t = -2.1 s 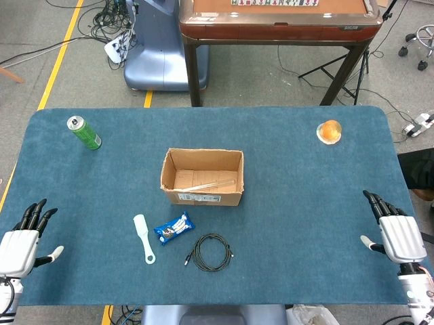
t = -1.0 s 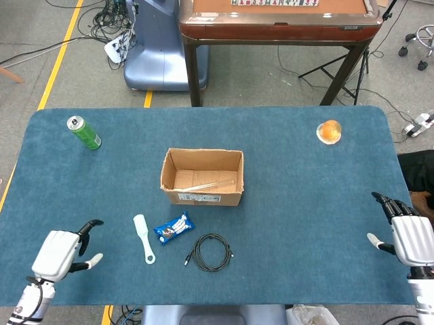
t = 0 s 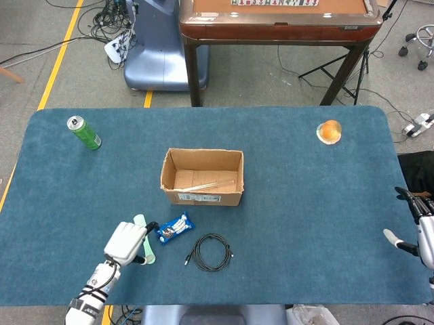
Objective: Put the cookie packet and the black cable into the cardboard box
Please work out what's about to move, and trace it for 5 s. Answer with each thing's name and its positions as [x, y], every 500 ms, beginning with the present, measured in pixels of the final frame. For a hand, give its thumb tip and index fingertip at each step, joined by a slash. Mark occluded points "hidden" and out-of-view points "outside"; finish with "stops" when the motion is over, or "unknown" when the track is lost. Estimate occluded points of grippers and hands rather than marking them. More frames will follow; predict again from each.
left robot hand: [150, 259]/[158, 228] [159, 253]/[165, 222] [164, 251]/[168, 220] [165, 249]/[170, 218] [164, 246]/[169, 216] [163, 243]/[166, 214] [165, 242]/[167, 215] [167, 242]/[170, 217] [167, 238]/[169, 218] [165, 236]/[166, 219] [159, 238]/[161, 220]

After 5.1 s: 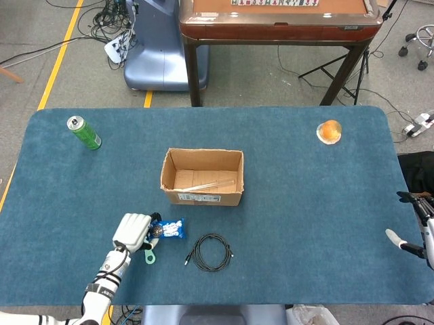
blue cookie packet: [166, 229] [144, 223] [152, 201] [184, 186] [192, 185] [189, 190] stops
left robot hand: [157, 239]/[159, 221] [134, 234]/[136, 214] [142, 213]/[144, 191] [173, 197]/[175, 177] [182, 192]/[182, 162] [179, 204]/[181, 169] [177, 228]/[183, 194] [180, 259]/[193, 232] [177, 286]/[195, 267] [185, 283]/[204, 268] [191, 276]/[210, 264]
right robot hand: [387, 231]/[397, 193] [385, 231]/[395, 194] [384, 231]/[395, 193] [386, 230]/[395, 192] [385, 230]/[394, 192] [386, 230]/[395, 193] [388, 230]/[398, 193] [392, 229]/[404, 191] [398, 228]/[411, 190] [404, 228]/[419, 191] [413, 229]/[428, 194]

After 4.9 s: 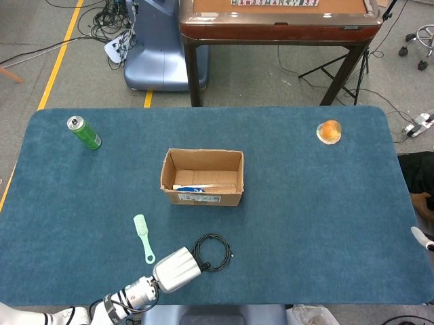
coiled black cable: [211, 253] [211, 253] [211, 253] [211, 253] [211, 253] [209, 254] [204, 252] [200, 253] [185, 234] [185, 207] [203, 197]
left robot hand: [191, 277]/[210, 265] [193, 272]/[210, 261] [192, 267]/[208, 255] [195, 268]/[210, 258] [195, 267]/[208, 257] [195, 266]/[206, 258] [195, 266]/[203, 260] [192, 265]/[199, 259] [176, 247]/[184, 242] [178, 223]/[186, 217] [199, 213]/[206, 207]

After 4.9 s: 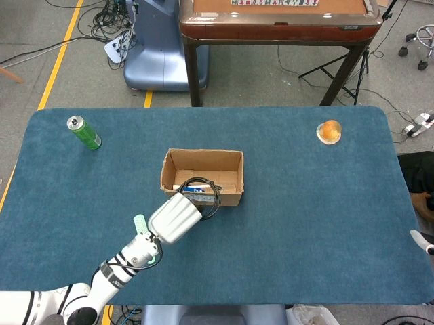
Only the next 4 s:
coiled black cable: [199, 198] [220, 193] [212, 181] [208, 186] [210, 192] stops
left robot hand: [195, 214]/[202, 209] [216, 208]/[223, 202] [212, 194]/[218, 188] [206, 189]/[214, 178] [197, 192]/[206, 169] [165, 201]/[174, 176] [125, 223]/[133, 199] [93, 244]/[97, 221] [71, 253]/[72, 230]
right robot hand: [412, 231]/[428, 196] [411, 232]/[428, 196] [410, 232]/[427, 196] [409, 231]/[426, 196] [407, 231]/[424, 196] [401, 232]/[415, 195] [388, 232]/[397, 196] [378, 231]/[384, 196] [373, 231]/[378, 197]

